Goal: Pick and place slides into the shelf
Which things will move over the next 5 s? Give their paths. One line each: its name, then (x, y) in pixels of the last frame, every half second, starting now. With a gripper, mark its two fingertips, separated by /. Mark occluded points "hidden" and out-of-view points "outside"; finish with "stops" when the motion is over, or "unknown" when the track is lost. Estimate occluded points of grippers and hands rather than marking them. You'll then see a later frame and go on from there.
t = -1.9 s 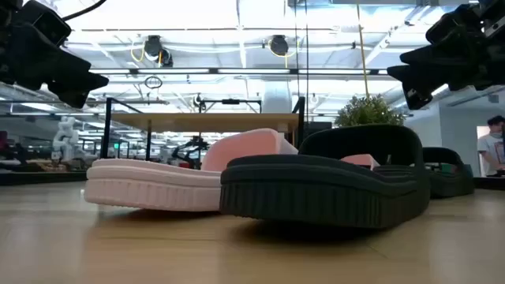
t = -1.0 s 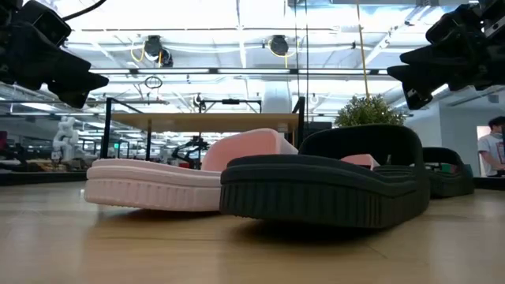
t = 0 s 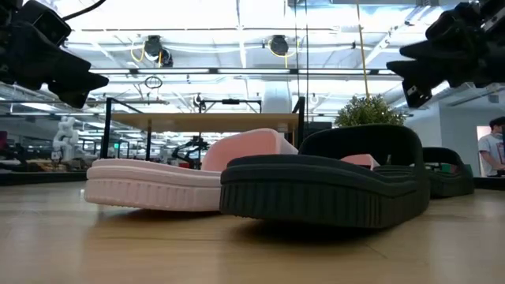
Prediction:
pink slide sandal: (194, 174) (194, 174) (194, 174) (194, 174) (194, 174) (194, 174) (194, 174) (180, 109) (163, 27) (156, 40) (157, 72)
robot's left gripper: (105, 81)/(89, 68) (114, 22)/(99, 0) outside (119, 12)/outside (188, 78)/(175, 84) (233, 131)/(226, 148) (237, 148)/(235, 160) (229, 129)/(229, 130) (166, 3)/(166, 3) (159, 35)/(159, 35) (162, 75)/(162, 75)
robot's right gripper: (400, 71)/(389, 83) outside/(407, 10) outside outside outside outside outside outside outside outside outside

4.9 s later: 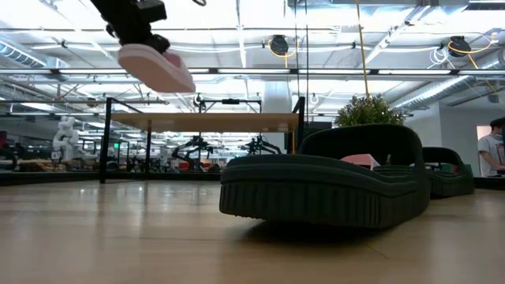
pink slide sandal: (157, 69) (156, 83) (154, 98) (152, 105) stops
robot's left gripper: (160, 67)/(160, 67) (159, 90)/(159, 90) (157, 100)/(157, 100) (153, 105)/(153, 105) (154, 103)/(154, 103) (153, 103)/(153, 104) (153, 103)/(155, 105) (151, 102)/(157, 107) (150, 96)/(157, 102) (143, 78)/(152, 84) (139, 41)/(149, 44)

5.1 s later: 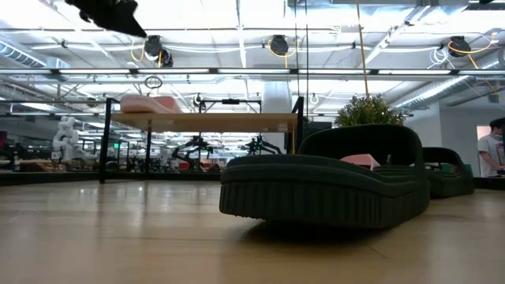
robot's left gripper: (136, 33)/(146, 35) (131, 25)/(139, 26) (128, 28)/(136, 29) stops
robot's right gripper: outside (295, 5)/(296, 5) (366, 94)/(366, 92) (339, 110)/(344, 109) (336, 133)/(342, 130) (342, 147)/(347, 143) (351, 148)/(356, 143) (351, 149)/(356, 144) (358, 160)/(363, 154) (370, 167)/(375, 161) (361, 162)/(362, 162)

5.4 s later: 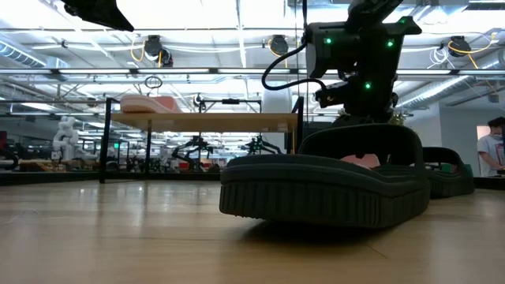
pink slide sandal: (358, 173) (351, 154) (346, 118) (321, 56) (259, 18) (227, 28) (223, 54) (216, 72) (206, 79) (197, 86) (197, 91)
robot's left gripper: (126, 30)/(135, 32) (126, 31)/(134, 32) (125, 34)/(133, 36) (123, 34)/(132, 36) (123, 34)/(132, 36) (115, 31)/(126, 35) (115, 31)/(126, 35) (117, 32)/(128, 35) (137, 42)/(146, 46) stops
robot's right gripper: (361, 160)/(361, 160) (363, 145)/(363, 145) (359, 110)/(359, 110) (342, 51)/(342, 51) outside (229, 17)/(229, 17) (230, 49)/(230, 49) (231, 70)/(231, 70) (224, 83)/(224, 83) (219, 91)/(219, 91) (218, 94)/(218, 94)

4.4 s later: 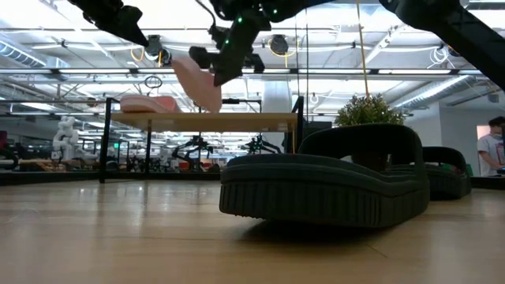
pink slide sandal: (197, 85) (197, 90) (197, 95) (196, 97) (195, 99) (195, 94) (195, 95) (195, 98) (195, 101) (195, 102) (192, 104)
robot's right gripper: (219, 88)/(219, 88) (218, 94)/(218, 94) (219, 99)/(219, 99) (218, 103)/(218, 103) (216, 100)/(216, 100) (215, 96)/(215, 96) (221, 99)/(221, 99) (216, 99)/(217, 99) (214, 100)/(215, 100) (210, 101)/(212, 101) (204, 97)/(210, 98)

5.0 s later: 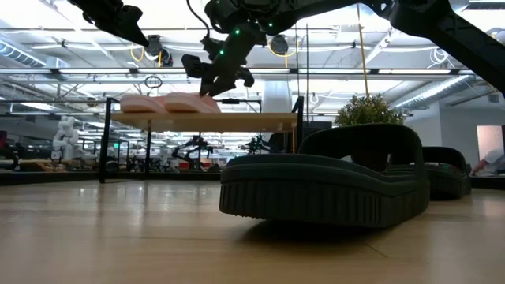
robot's right gripper: (204, 97)/(210, 98) (202, 94)/(209, 95) (197, 86)/(203, 87) (220, 77)/(226, 77) (222, 91)/(223, 91) (228, 119)/(228, 119) (224, 116)/(224, 116) (223, 112)/(223, 112) (220, 109)/(220, 109) (216, 106)/(216, 106) (217, 105)/(217, 105)

